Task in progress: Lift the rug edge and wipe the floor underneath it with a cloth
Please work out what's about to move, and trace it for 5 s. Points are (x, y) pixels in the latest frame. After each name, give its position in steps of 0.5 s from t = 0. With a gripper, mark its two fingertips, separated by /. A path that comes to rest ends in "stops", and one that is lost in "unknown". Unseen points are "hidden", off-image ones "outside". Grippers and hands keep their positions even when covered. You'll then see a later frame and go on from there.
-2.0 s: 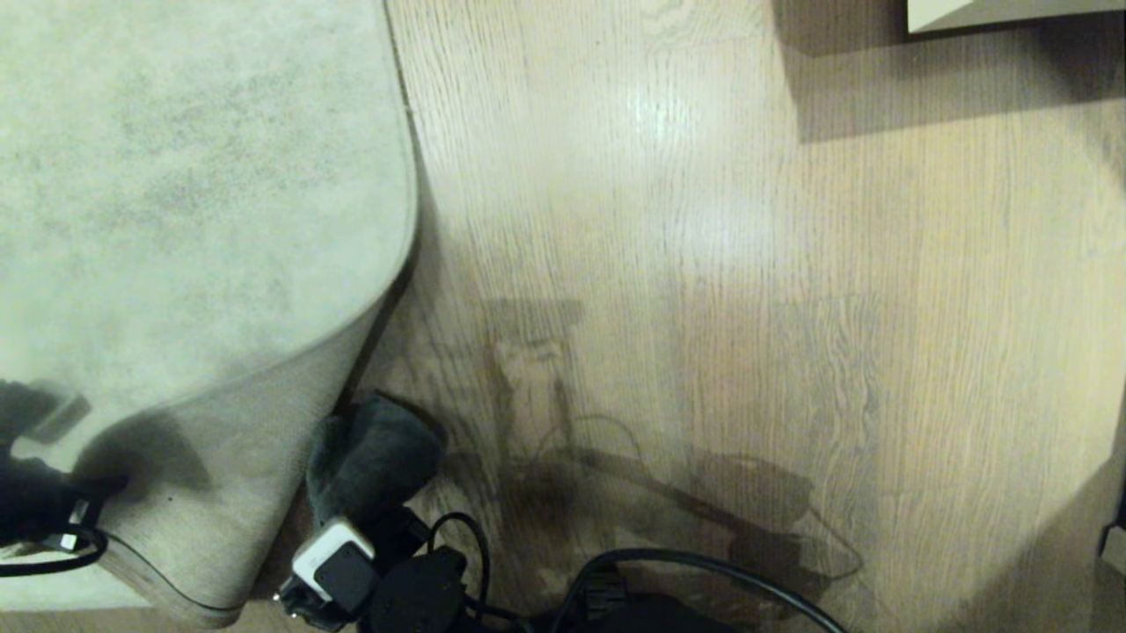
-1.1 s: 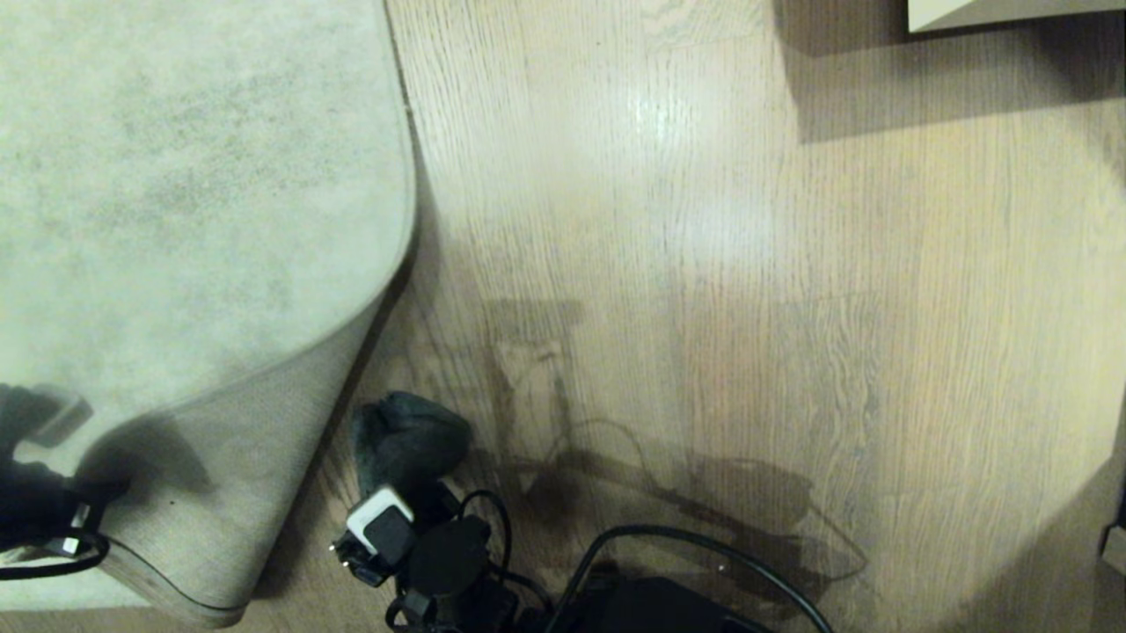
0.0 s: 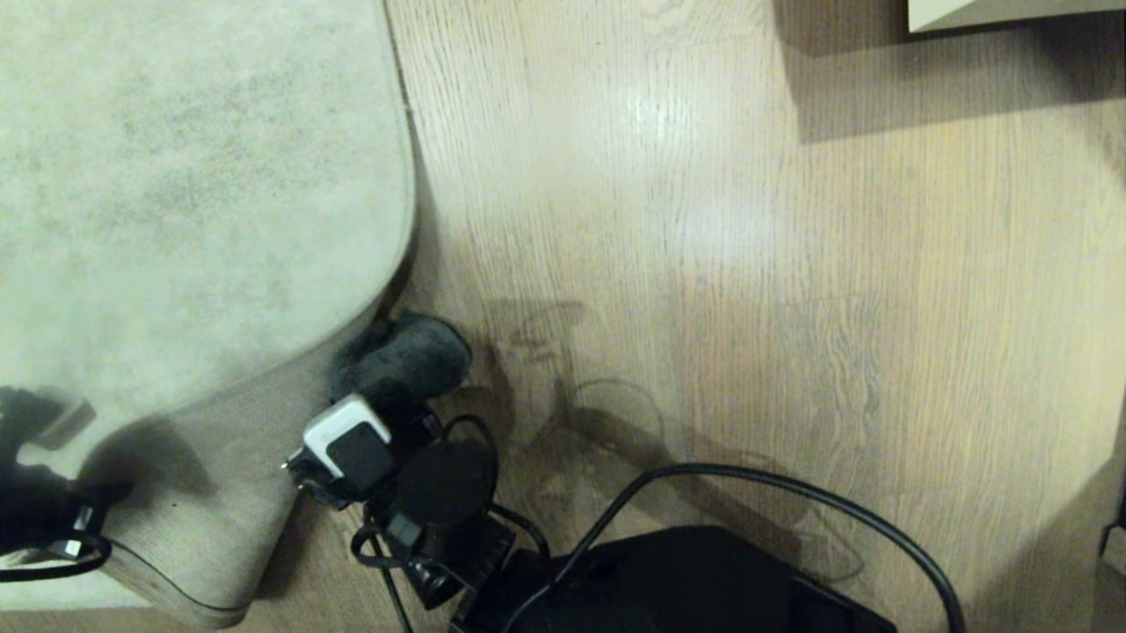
dark grey cloth: (403, 364) (365, 427) (369, 448) (385, 447) (420, 406) (430, 357) (413, 334) (331, 391) (326, 401) (331, 398) (419, 510)
robot's right gripper: (338, 396)/(344, 392) (298, 477)/(304, 472) (305, 500)/(310, 495) (345, 478)/(350, 475) (395, 415)/(400, 412) (407, 360)/(412, 357) (369, 335)/(375, 333) (245, 457)/(253, 452) (270, 497)/(277, 492) (287, 472)/(294, 467) (384, 542)/(388, 538)

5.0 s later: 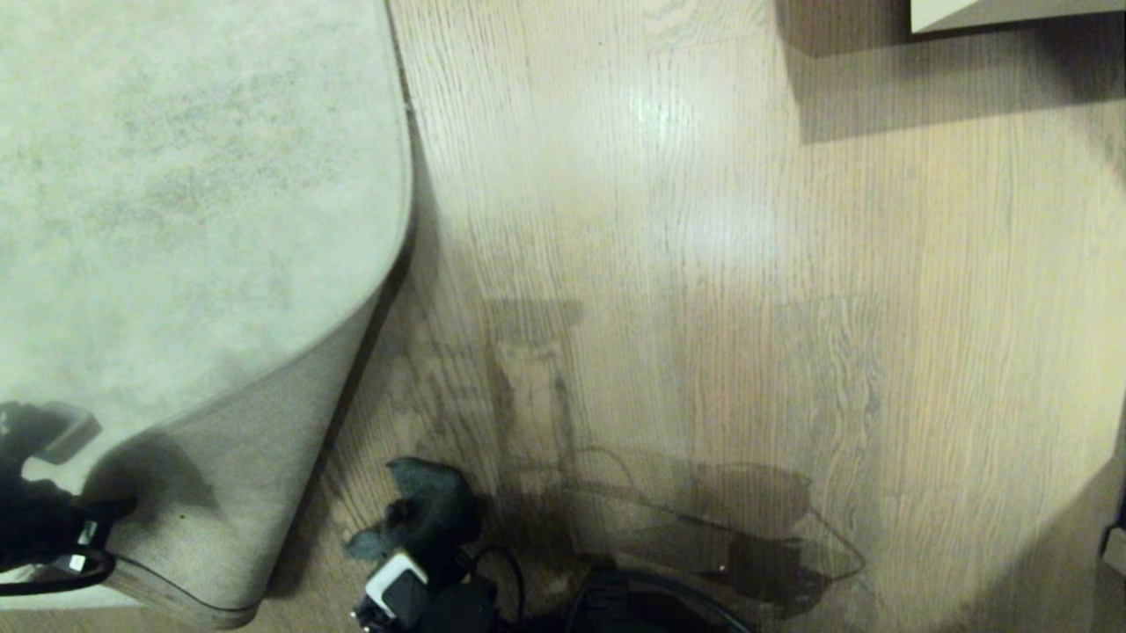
dark grey cloth: (419, 510) (430, 421) (443, 400) (470, 346) (500, 287) (563, 259) (665, 268) (772, 277) (937, 298) (1038, 341) (1071, 409)
robot's right gripper: (384, 542)/(388, 538) (418, 446)/(423, 443) (465, 403)/(469, 401) (492, 342)/(497, 340) (506, 288)/(511, 286) (547, 273)/(551, 272) (669, 283)/(673, 281) (804, 286)/(809, 284) (971, 319)/(978, 318) (1108, 373)/(1118, 373) outside

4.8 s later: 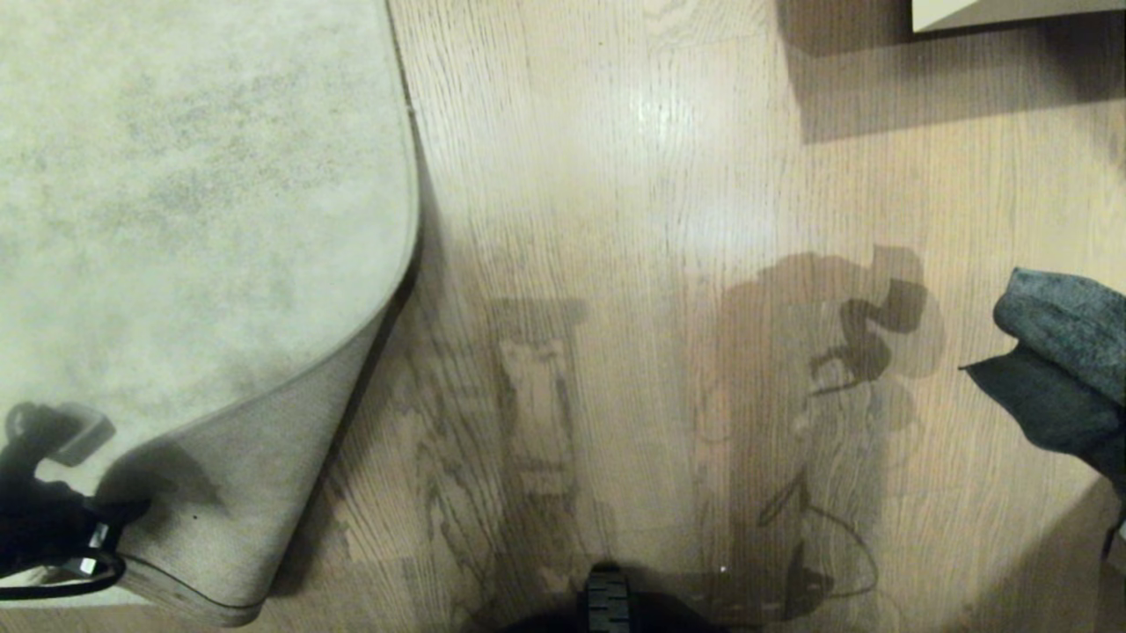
light grey rug: (190, 278) (191, 279) (193, 280) (194, 280) (194, 280) (195, 281) (196, 281) (198, 282) (200, 284) (202, 287) (214, 300)
dark grey cloth: (1068, 368) (1075, 470) (1054, 529) (1044, 552) (1056, 547) (1069, 543) stops
robot's left gripper: (156, 523)/(163, 525) (159, 523)/(166, 525) (168, 521)/(175, 523) (173, 523)/(179, 525) (178, 518)/(185, 520) (178, 517)/(185, 519) (173, 508)/(179, 510) (165, 494)/(172, 497) (159, 509)/(187, 520) (141, 483)/(207, 510) (103, 458)/(196, 485)

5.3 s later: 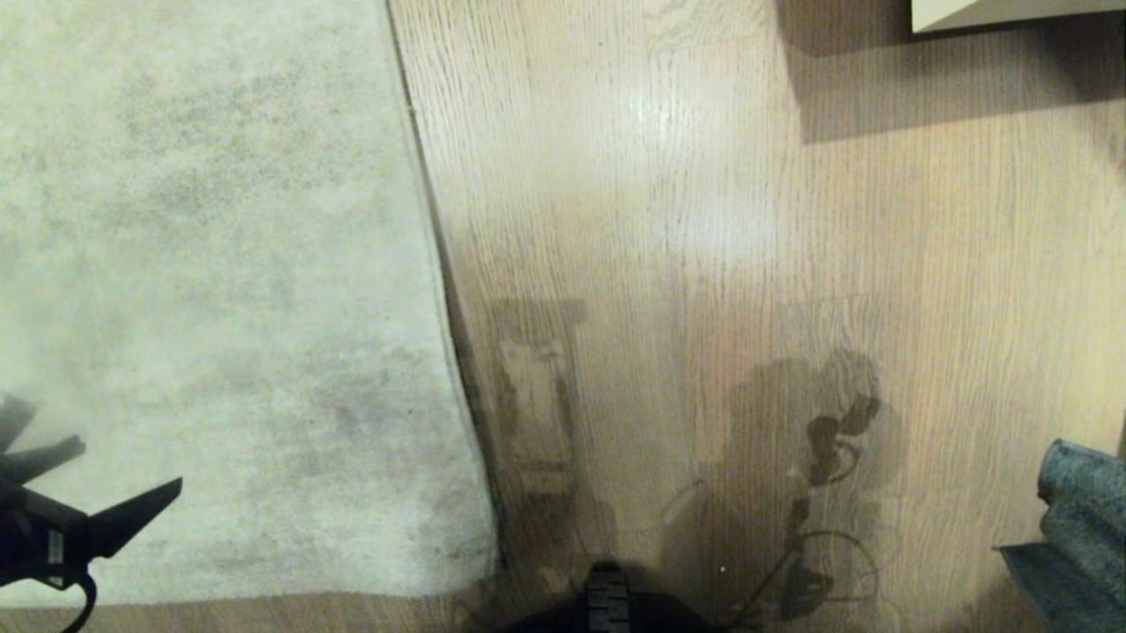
robot's left gripper: (106, 466)/(203, 495) (139, 490)/(182, 503) (193, 580)/(195, 580) (241, 606)/(242, 607) (315, 599)/(316, 600) (359, 594)/(360, 596) (401, 587)/(401, 589) (439, 543)/(440, 544) (463, 512)/(463, 514) (483, 514)/(483, 515) (482, 502)/(483, 504)

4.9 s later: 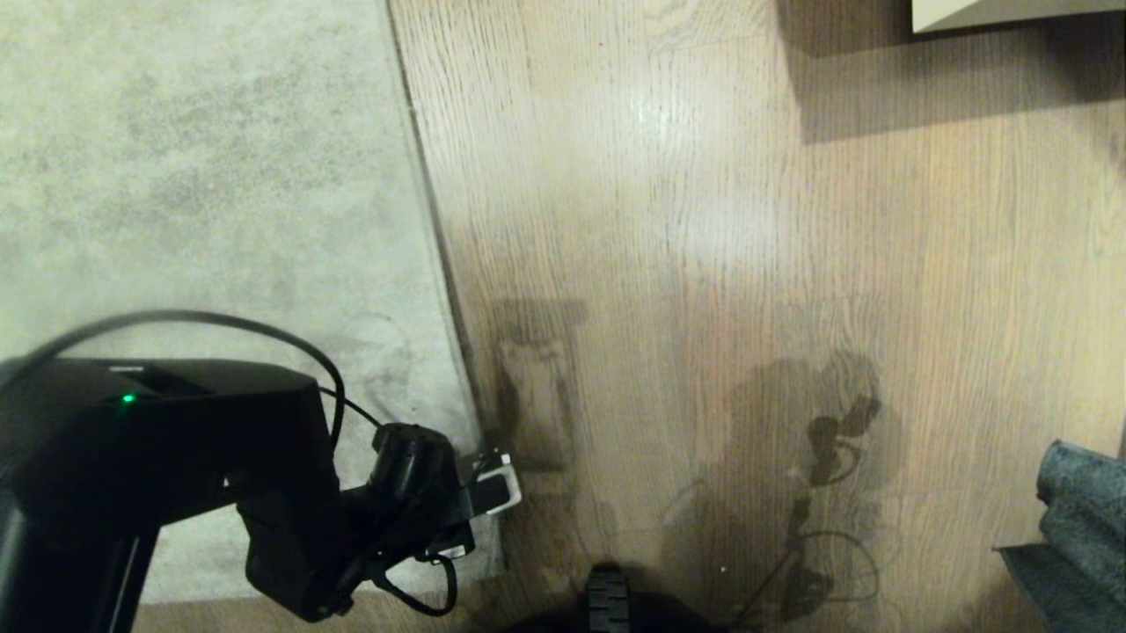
robot's left gripper: (485, 510)/(485, 512) (458, 493)/(459, 495) (371, 515)/(373, 516) (269, 556)/(271, 557) (209, 623)/(212, 623) outside outside outside stops

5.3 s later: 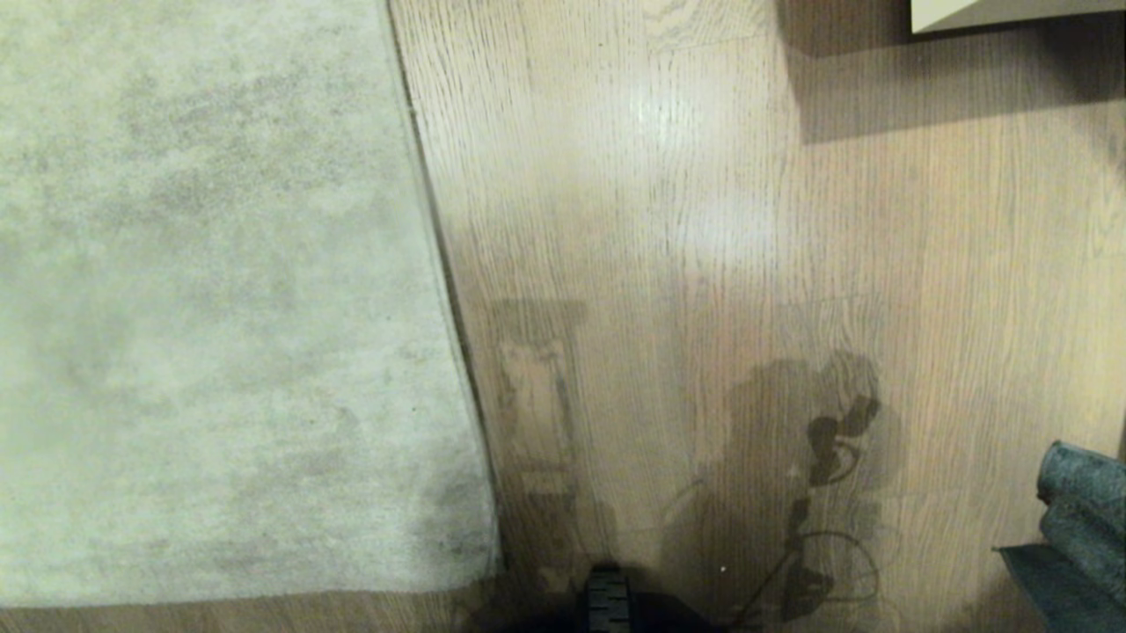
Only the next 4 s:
light grey rug: (223, 311) (223, 311) (223, 311) (223, 311) (234, 305) (271, 283) (271, 283) (258, 283) (245, 283)

